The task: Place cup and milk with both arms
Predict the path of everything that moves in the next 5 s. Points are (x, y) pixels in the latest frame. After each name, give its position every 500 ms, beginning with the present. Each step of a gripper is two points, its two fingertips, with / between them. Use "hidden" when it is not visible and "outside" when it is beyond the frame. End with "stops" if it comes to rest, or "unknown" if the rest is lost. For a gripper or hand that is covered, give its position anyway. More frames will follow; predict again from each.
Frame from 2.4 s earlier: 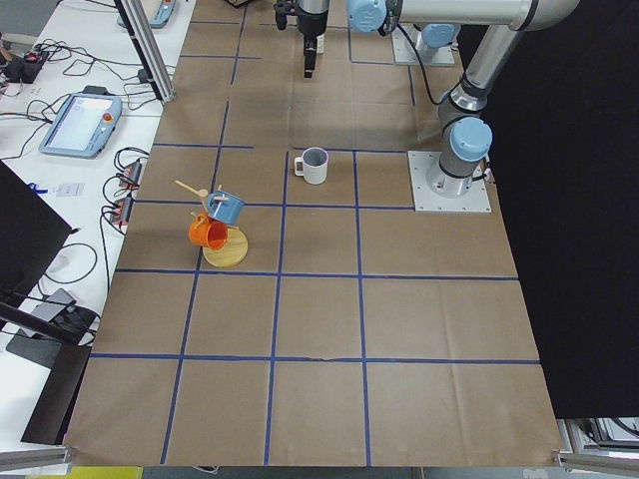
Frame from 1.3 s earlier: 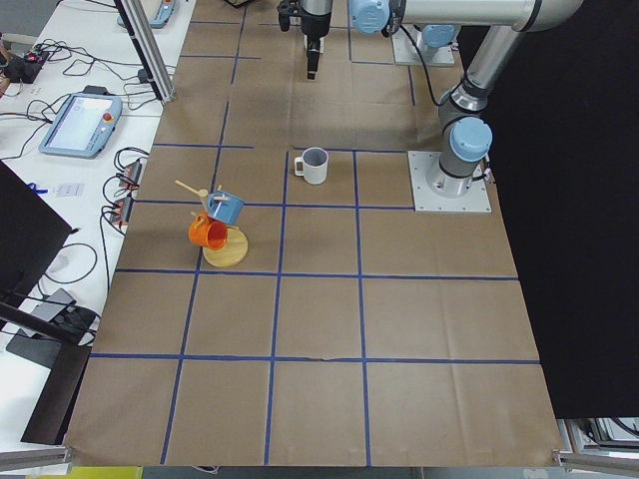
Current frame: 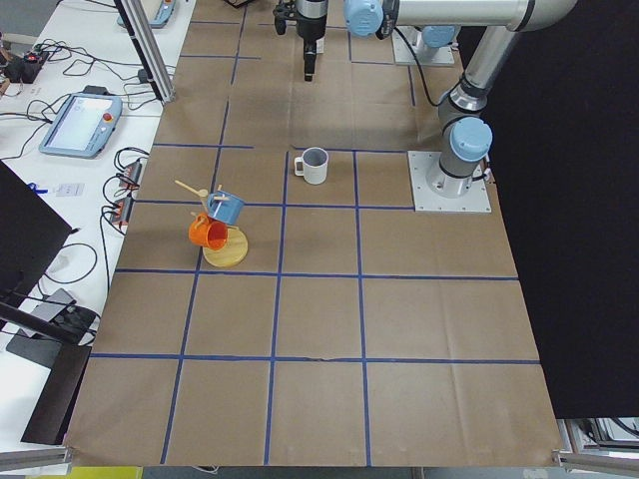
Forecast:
white mug: (313, 166) (313, 166) (313, 166) (313, 166) (313, 166) (313, 166) (313, 166) (309, 162) (295, 148) (281, 134) (269, 121)
robot's left gripper: (308, 81)/(308, 60) (304, 95)/(306, 74) (306, 137)/(309, 115) (311, 164)/(312, 143) (312, 169)/(314, 147) (310, 172)/(311, 152) (312, 173)/(313, 160) (315, 176)/(315, 170) (312, 173)/(312, 172) (280, 137)/(280, 136) (252, 103)/(252, 102)

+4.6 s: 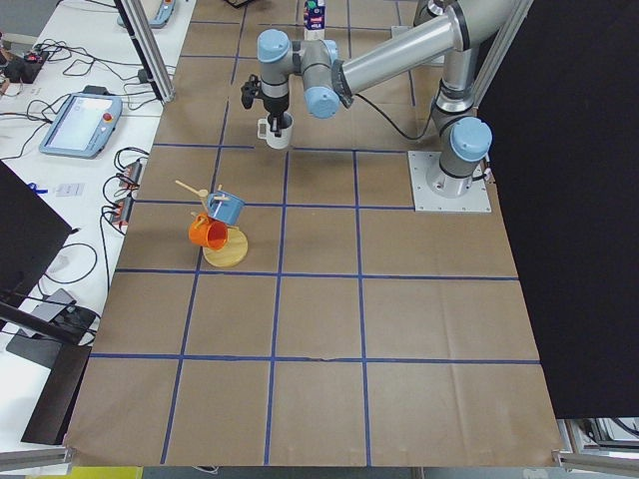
white mug: (278, 131) (266, 119) (255, 107) (247, 98) stops
robot's left gripper: (273, 128)/(273, 127) (249, 100)/(249, 99) (246, 99)/(247, 99) (248, 102)/(248, 101) (248, 104)/(251, 96) (253, 82)/(259, 64) (296, 44)/(300, 25) (323, 53)/(325, 33) (320, 65)/(320, 44) (320, 70)/(319, 49) (320, 72)/(320, 52)
robot's right gripper: outside outside outside outside outside outside outside (314, 1)/outside (314, 11)/outside (313, 16)/(311, 5) (313, 16)/(311, 8)

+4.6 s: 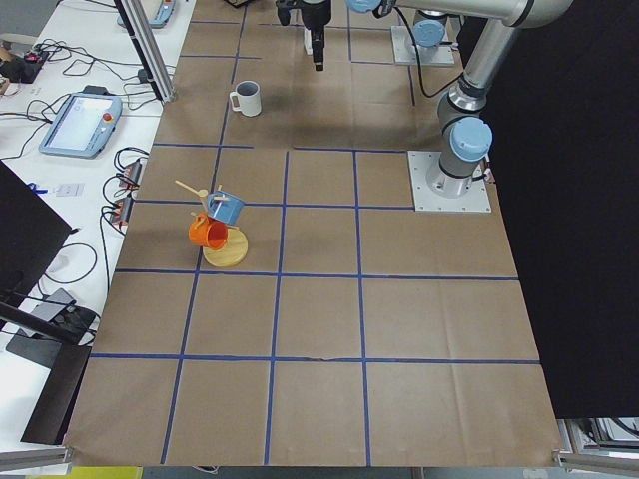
blue and white milk carton: (313, 27) (312, 26) (310, 25) (302, 17) (293, 10) (278, 20) (255, 44) (247, 58) (250, 66) (252, 71) (252, 71)
robot's right gripper: (313, 16)/(311, 5) (313, 16)/(311, 9) (308, 9)/(307, 2) outside outside (262, 13)/(265, 5) (242, 37)/(245, 29) (245, 57)/(246, 49) (246, 61)/(248, 51) (243, 54)/(246, 39) (263, 18)/(263, 4)

